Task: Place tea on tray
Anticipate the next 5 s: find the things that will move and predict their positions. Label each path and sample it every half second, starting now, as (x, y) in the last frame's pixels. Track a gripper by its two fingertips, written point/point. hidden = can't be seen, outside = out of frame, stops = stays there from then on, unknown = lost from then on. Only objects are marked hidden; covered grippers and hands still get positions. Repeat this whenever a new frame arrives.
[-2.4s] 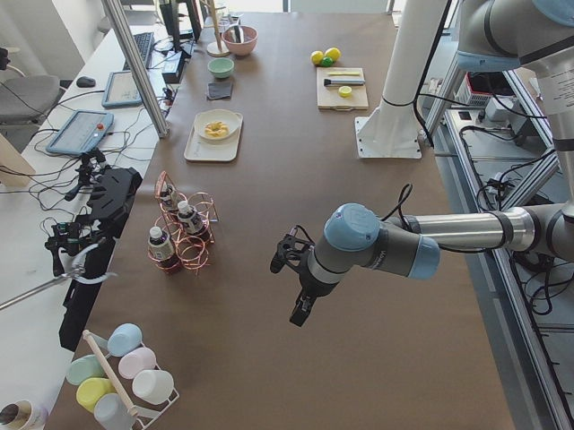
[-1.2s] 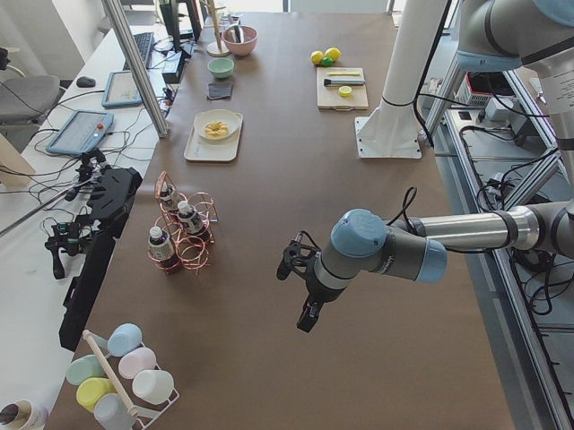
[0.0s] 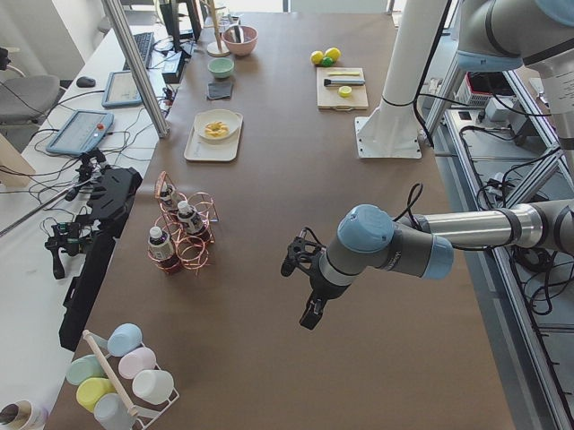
robot's left gripper: (304, 322)/(315, 291) (300, 317)/(311, 286) (303, 313)/(313, 282) (304, 314)/(314, 283) (294, 304)/(303, 274) (250, 253)/(259, 225) (219, 229)/(228, 205) (207, 206)/(215, 184) (190, 203)/(200, 184) (186, 210)/(197, 192) (184, 213)/(192, 198)
robot's right gripper: (302, 3)/outside (303, 4)/outside (304, 5)/outside (304, 5)/outside (302, 5)/outside (296, 9)/(291, 3) (295, 12)/(289, 7) (292, 15)/(286, 10) stops

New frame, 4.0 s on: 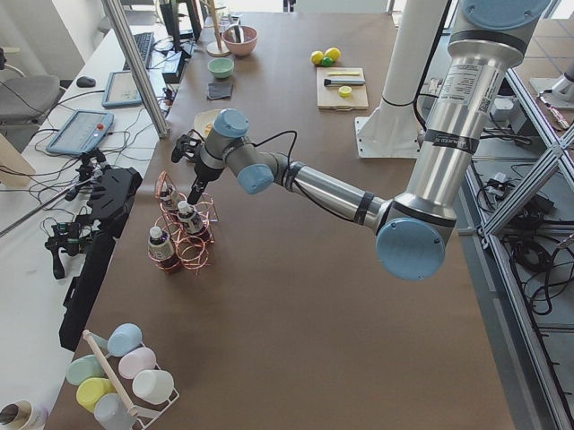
tea bottle with white cap: (193, 222) (193, 222) (193, 222) (193, 222) (193, 221) (189, 201) (185, 181) (209, 150) (236, 120) (269, 114) (280, 116)
robot's left gripper: (191, 203)/(200, 184) (187, 209)/(197, 191) (184, 213)/(192, 198) (180, 216)/(188, 202) (181, 212)/(185, 203) (178, 202)/(181, 194) (171, 163)/(175, 156) (183, 124)/(185, 117) (226, 99)/(226, 92) (264, 95)/(264, 90) (286, 97)/(285, 92)
robot's right gripper: (290, 16)/(284, 11) (288, 16)/(283, 12) (288, 15)/(283, 11) (287, 14)/(282, 10) (287, 14)/(282, 10) (288, 14)/(283, 10) (287, 14)/(283, 10) (285, 15)/(280, 11) (273, 20)/(269, 16) (264, 37)/(261, 32) (263, 51)/(261, 45)

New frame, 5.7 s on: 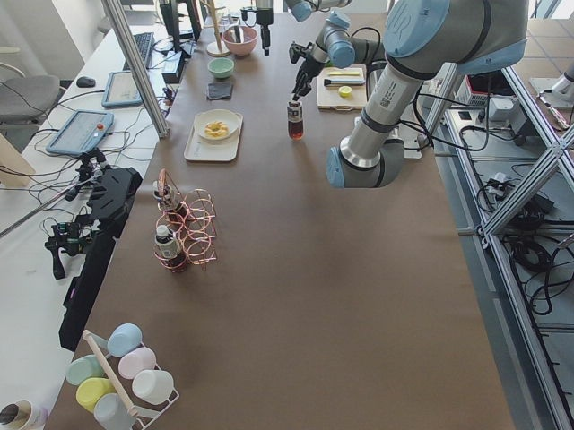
tea bottle with white cap: (295, 119) (297, 121) (297, 121) (298, 121) (298, 121) (298, 121) (298, 121) (298, 121) (298, 121) (293, 121) (276, 119)
robot's left gripper: (294, 102)/(293, 97) (295, 104)/(294, 99) (297, 103)/(295, 94) (284, 105)/(284, 91) (263, 123)/(267, 108) (254, 133)/(261, 118) (254, 140)/(260, 125) (254, 144)/(261, 129) (256, 145)/(262, 129) (255, 146)/(260, 130) (258, 153)/(263, 136)
robot's right gripper: (265, 58)/(263, 52) (265, 60)/(263, 54) (266, 63)/(264, 57) (273, 73)/(273, 68) (288, 88)/(290, 82) (300, 99)/(303, 92) (300, 104)/(302, 97) (295, 105)/(297, 98) (295, 105)/(296, 100) (294, 103)/(294, 100) (281, 97)/(281, 92)

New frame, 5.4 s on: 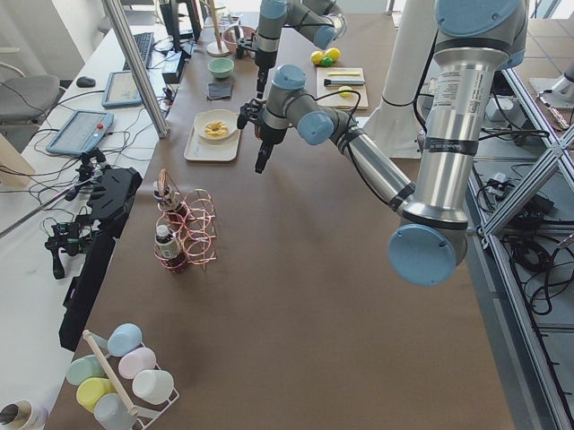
tea bottle with white cap: (262, 118) (231, 123) (215, 128) (209, 131) stops
robot's left gripper: (258, 174)/(266, 156) (264, 215)/(273, 192) (266, 220)/(275, 196) (266, 220)/(274, 196) (267, 222)/(275, 198) (269, 226)/(276, 201) (266, 235)/(274, 209) (264, 245)/(273, 219) (271, 265)/(281, 238) (281, 285)/(293, 257) (293, 303)/(303, 273)
robot's right gripper: (256, 100)/(257, 95) (222, 105)/(224, 100) (204, 111)/(206, 106) (201, 114)/(204, 109) (201, 114)/(204, 109) (198, 111)/(205, 100) (210, 85)/(213, 75) (227, 56)/(228, 49) (260, 25)/(258, 19) (277, 8)/(272, 0) outside

